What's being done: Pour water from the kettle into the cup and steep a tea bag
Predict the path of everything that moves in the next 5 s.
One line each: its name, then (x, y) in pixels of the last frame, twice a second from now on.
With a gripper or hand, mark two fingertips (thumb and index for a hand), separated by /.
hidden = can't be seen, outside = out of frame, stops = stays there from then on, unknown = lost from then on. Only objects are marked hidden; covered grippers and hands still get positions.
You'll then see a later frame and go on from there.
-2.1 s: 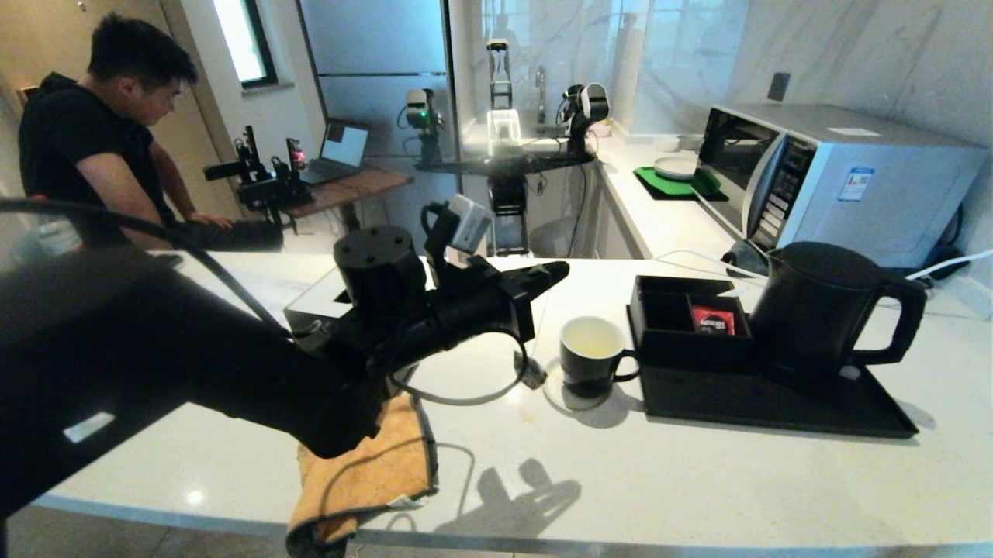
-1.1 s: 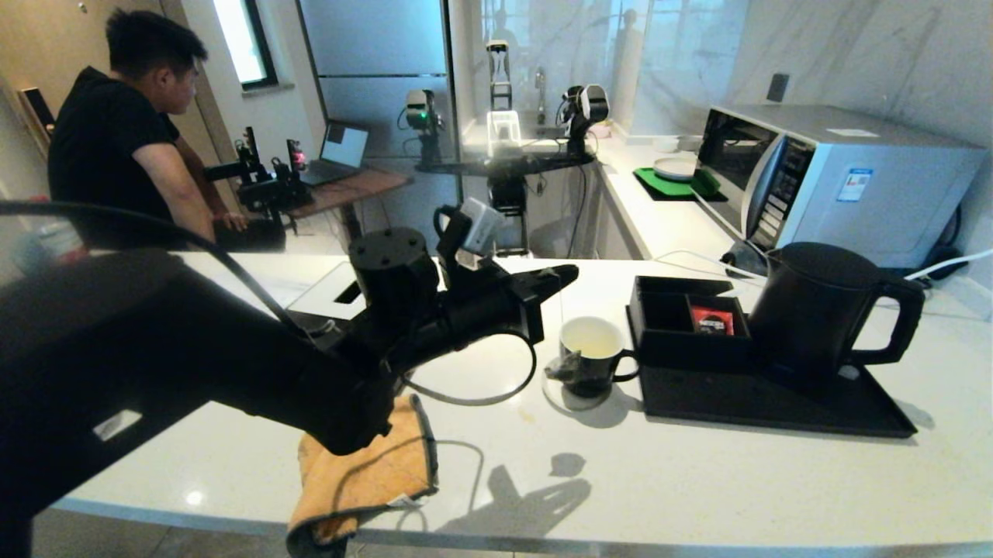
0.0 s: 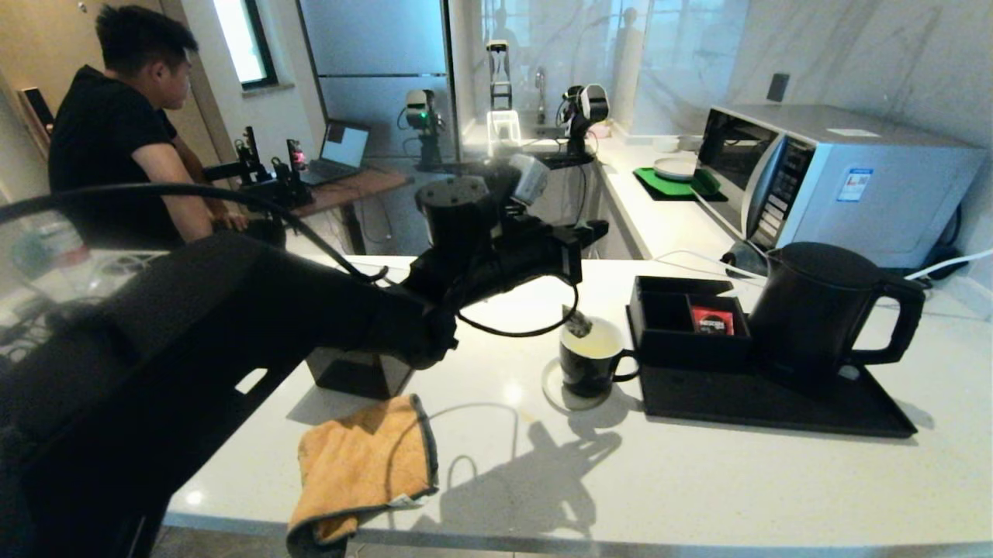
tea bag: (576, 322) (585, 331) (591, 352) hidden (593, 349) (597, 341) (599, 343) hidden hidden (595, 345) (594, 348)
robot's left gripper: (605, 224)/(607, 224) (610, 248)/(611, 248) (614, 278)/(615, 278) (619, 299)/(620, 300) (619, 274)/(621, 274) (618, 242)/(620, 242) (612, 274)/(613, 275) (608, 311)/(609, 312) (612, 291)/(613, 291) (616, 246)/(618, 247) (612, 266)/(613, 266)

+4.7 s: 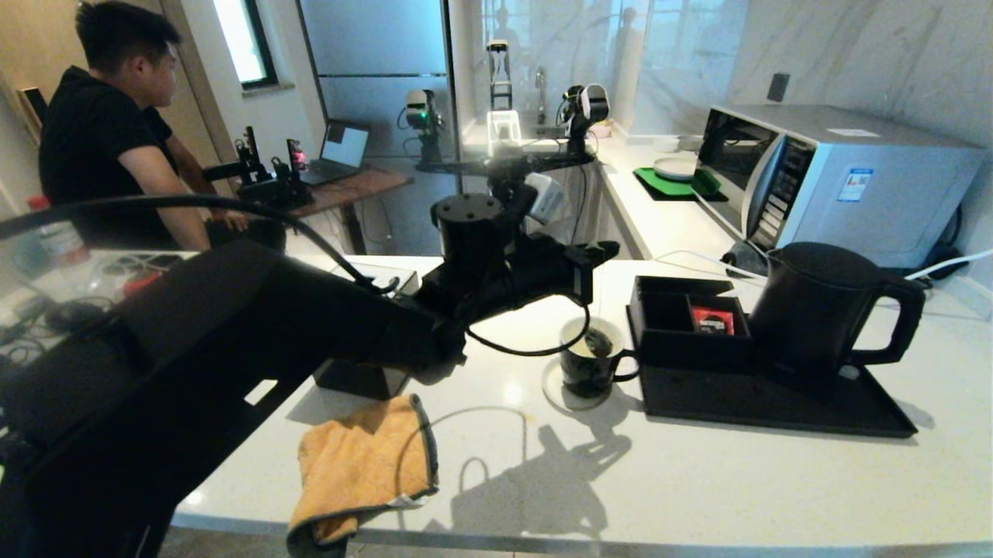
tea bag: (596, 343) (593, 353) hidden hidden (590, 346) (577, 340) (548, 310) (513, 284) (496, 279) (485, 284) (472, 293)
robot's left gripper: (616, 245)/(617, 245) (608, 290)/(609, 290) (604, 325)/(605, 325) (604, 314)/(605, 315) (604, 278)/(606, 278) (596, 245)/(598, 246) (564, 210)/(565, 210) (520, 189)/(522, 189) (500, 180)/(501, 181) (496, 177)/(497, 177) (486, 179)/(488, 179)

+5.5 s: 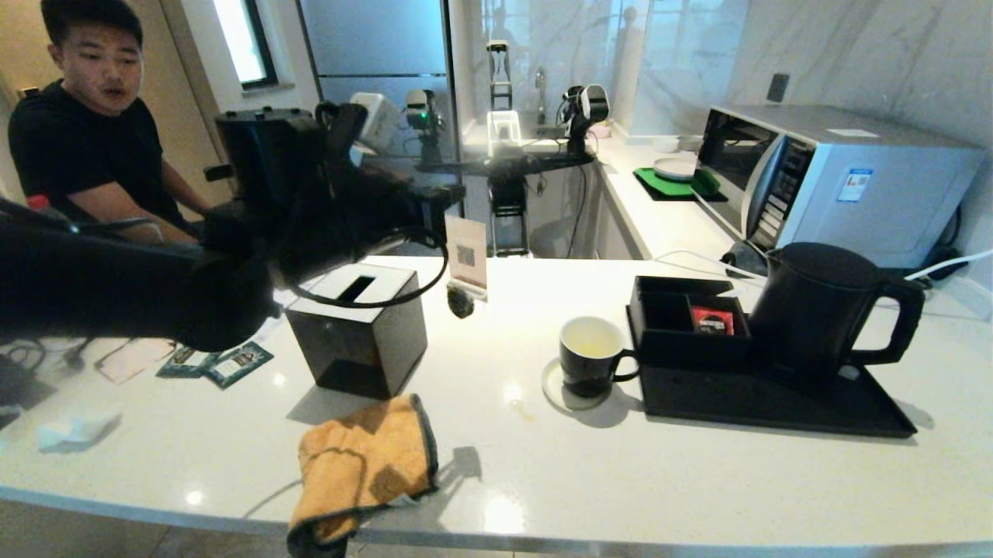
tea bag: (459, 301) (429, 291) (399, 281) (374, 277) (360, 285) (352, 290) stops
human hand on the left: outside outside outside outside outside (157, 122)/(147, 113) outside outside (218, 234)/(230, 243) (228, 246)/(236, 256) (230, 247)/(237, 257)
robot's left gripper: (461, 191)/(462, 191) (418, 178)/(420, 178) (381, 173)/(383, 173) (361, 174)/(362, 174) (351, 189)/(352, 189) (356, 206)/(357, 207) (360, 218)/(361, 218) (366, 228)/(367, 228) (379, 234)/(380, 234) (399, 235)/(400, 236) (392, 239)/(393, 239)

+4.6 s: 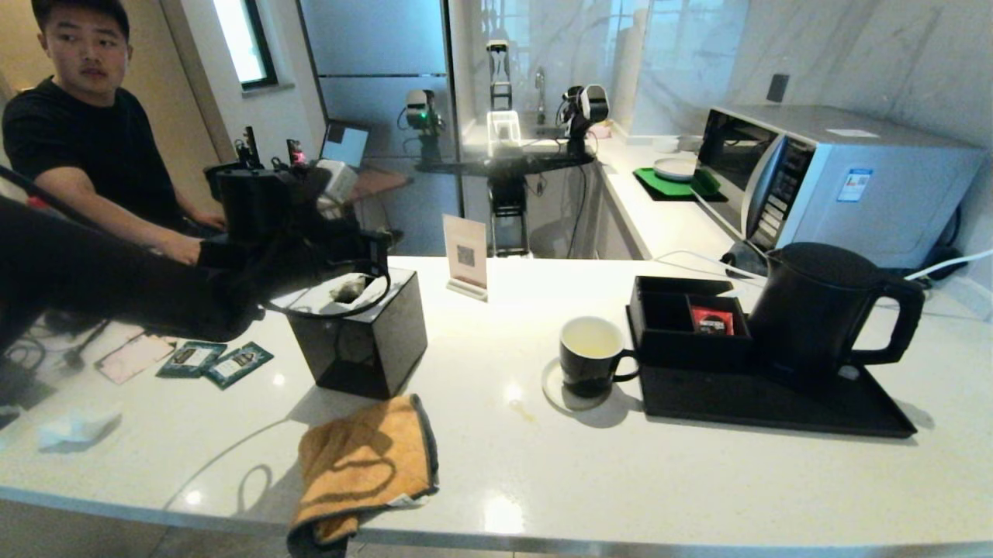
robot's left gripper: (400, 236)/(402, 236) (389, 241)/(390, 241) (389, 247)/(390, 248) (386, 219)/(387, 219) (384, 205)/(385, 205) (390, 201)/(391, 202) (384, 197)/(385, 197) (374, 199)/(375, 199) (369, 209)/(371, 209) (361, 212)/(363, 212) (356, 198)/(358, 198)

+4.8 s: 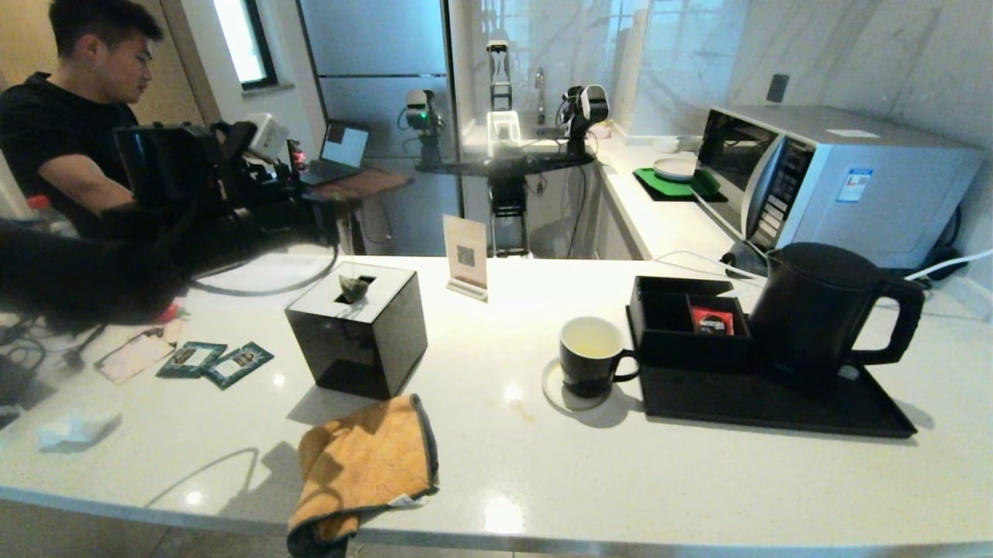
human hand on the left: outside outside (248, 248)/(251, 257) outside outside outside outside outside outside outside (254, 184)/(270, 181)
human hand on the right: outside outside (149, 73)/(145, 59) (155, 78)/(153, 63) (185, 107)/(190, 95) (248, 170)/(262, 167) (262, 184)/(277, 183) stops
robot's left gripper: (358, 203)/(360, 204) (356, 189)/(357, 189) (358, 193)/(359, 193) (361, 213)/(363, 213) (360, 227)/(361, 227) (366, 232)/(367, 232) (369, 241)/(371, 241) (370, 241)/(371, 241) (368, 242)/(370, 242) (368, 245)/(371, 245) (354, 242)/(387, 245)

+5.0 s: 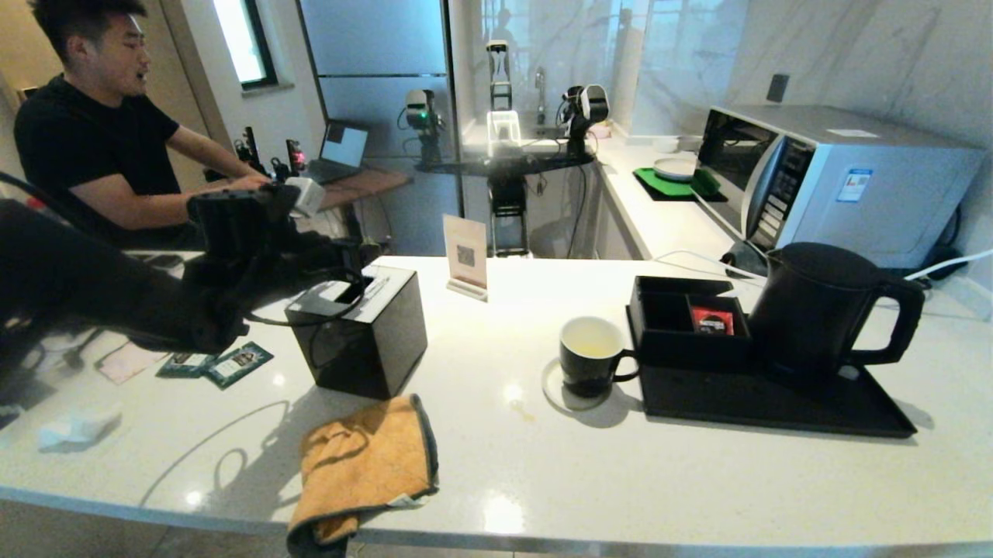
robot's left gripper: (354, 242)/(387, 245) (347, 241)/(392, 245) (337, 230)/(386, 234) (309, 233)/(361, 235) (298, 236)/(349, 245) (309, 224)/(361, 243) (304, 214)/(357, 241) (301, 208)/(355, 237) (298, 192)/(355, 222) (291, 180)/(350, 212) (269, 181)/(331, 213)

